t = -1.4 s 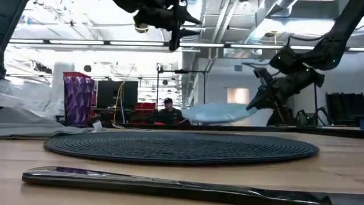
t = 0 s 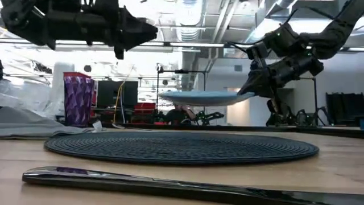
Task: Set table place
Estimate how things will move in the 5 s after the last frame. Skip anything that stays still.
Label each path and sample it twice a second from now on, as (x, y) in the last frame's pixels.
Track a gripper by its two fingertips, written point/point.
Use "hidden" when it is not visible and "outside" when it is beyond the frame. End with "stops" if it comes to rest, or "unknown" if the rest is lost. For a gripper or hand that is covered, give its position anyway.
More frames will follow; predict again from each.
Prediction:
light blue plate: (206, 98) (196, 109) (186, 120) (179, 129) (181, 131) (182, 132) (184, 132) (195, 133) (205, 133) (215, 133) (226, 132)
dark round woven placemat: (181, 147) (183, 147) (184, 147) (186, 147) (188, 147) (188, 147) (191, 147) (205, 147) (220, 147) (232, 146) (243, 146)
left gripper: (158, 30)/(157, 36) (147, 27)/(147, 34) (136, 24)/(137, 32) (127, 22)/(129, 30) (127, 22)/(129, 30) (128, 24)/(129, 32) (128, 32)/(129, 40) (128, 33)/(129, 41) stops
right gripper: (237, 94)/(239, 97) (231, 104)/(234, 107) (225, 113)/(228, 116) (220, 121)/(226, 125) (224, 123)/(234, 126) (233, 121)/(240, 125) (248, 115)/(253, 120) (259, 125)/(264, 129) (271, 135)/(276, 137) (258, 112)/(263, 115) (239, 81)/(243, 85)

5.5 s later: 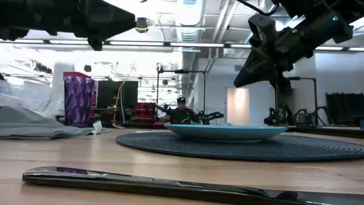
gray cloth napkin: (36, 126) (36, 126) (36, 126) (36, 126) (36, 126) (36, 126) (36, 126) (36, 126) (36, 126) (46, 128) (66, 129)
left gripper: (135, 17)/(136, 25) (100, 12)/(101, 18) (87, 31)/(86, 37) (78, 39)/(77, 45) (72, 37)/(72, 44) (69, 35)/(69, 43) (67, 34)/(68, 42) (63, 67)/(62, 73) (60, 100)/(57, 104) (73, 123)/(68, 125) (112, 125)/(107, 128)
right gripper: (234, 84)/(237, 88) (230, 79)/(233, 83) (193, 76)/(196, 81) (147, 78)/(151, 84) (103, 99)/(108, 106) (92, 116)/(99, 122) (89, 132)/(99, 135) (116, 100)/(123, 104) (142, 69)/(148, 73) (163, 51)/(167, 54) (175, 55)/(179, 57)

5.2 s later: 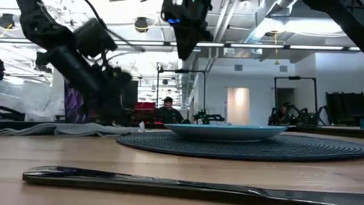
gray cloth napkin: (70, 129) (70, 129) (70, 129) (70, 129) (70, 129) (70, 129) (70, 129) (74, 127) (84, 123) (71, 129) (71, 129)
left gripper: (128, 122)/(123, 125) (113, 75)/(111, 80) (98, 59)/(97, 63) (89, 41)/(89, 45) (68, 21)/(68, 26) (52, 10)/(51, 14) (45, 4)/(44, 8) (44, 4)/(43, 9) (52, 14)/(51, 19) (61, 31)/(60, 36) (65, 61)/(64, 65)
right gripper: (179, 58)/(184, 60) (171, 88)/(176, 92) (165, 72)/(168, 77) (115, 92)/(119, 99) (79, 104)/(85, 111) (77, 114)/(84, 120) (92, 126)/(97, 130) (100, 124)/(104, 127) (98, 100)/(104, 103) (117, 104)/(124, 109) (143, 109)/(146, 112)

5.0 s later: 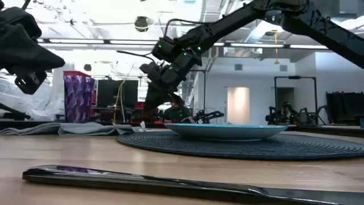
gray cloth napkin: (71, 129) (71, 129) (71, 129) (71, 129) (71, 129) (71, 129) (71, 129) (70, 129) (74, 128) (108, 120) (115, 118)
right gripper: (143, 109)/(146, 112) (140, 102)/(147, 109) (151, 101)/(159, 108) (140, 113)/(150, 122) (135, 119)/(146, 128) (135, 121)/(145, 129) (137, 122)/(146, 131) (129, 124)/(138, 131) (124, 122)/(128, 124) (129, 99)/(134, 101) (122, 94)/(131, 94)

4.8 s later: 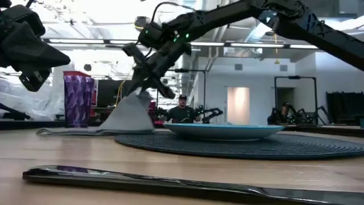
gray cloth napkin: (117, 118) (111, 118) (100, 121) (92, 124) stops
left gripper: (71, 59)/(69, 63) (71, 59)/(69, 63) (77, 67)/(75, 72) (81, 76)/(79, 82) (79, 82)/(77, 88) (77, 82)/(75, 87) (74, 87)/(72, 92) (92, 59)/(90, 62) (86, 62)/(83, 65) (86, 68)/(84, 72) (103, 80)/(99, 84)
right gripper: (127, 95)/(137, 95) (116, 93)/(122, 94) (115, 94)/(120, 95) (118, 98)/(122, 100) (135, 83)/(139, 86) (160, 71)/(164, 75) (209, 81)/(212, 85) (224, 93)/(227, 97) (226, 85)/(229, 90) (227, 79)/(231, 83) (228, 76)/(231, 81)

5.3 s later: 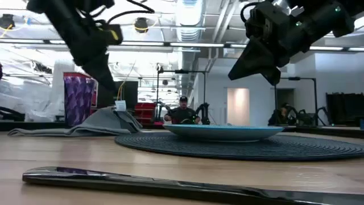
gray cloth napkin: (92, 124) (92, 124) (92, 124) (91, 124) (90, 125) (91, 123) (85, 122) (89, 119) (93, 116) (88, 123) (89, 122)
left gripper: (117, 88)/(114, 91) (112, 97)/(109, 99) (108, 105)/(103, 107) (112, 109)/(108, 110) (111, 111)/(106, 113) (106, 104)/(102, 106) (85, 107)/(81, 109) (95, 95)/(91, 98) (105, 83)/(101, 86) (101, 105)/(97, 107) (105, 99)/(100, 102)

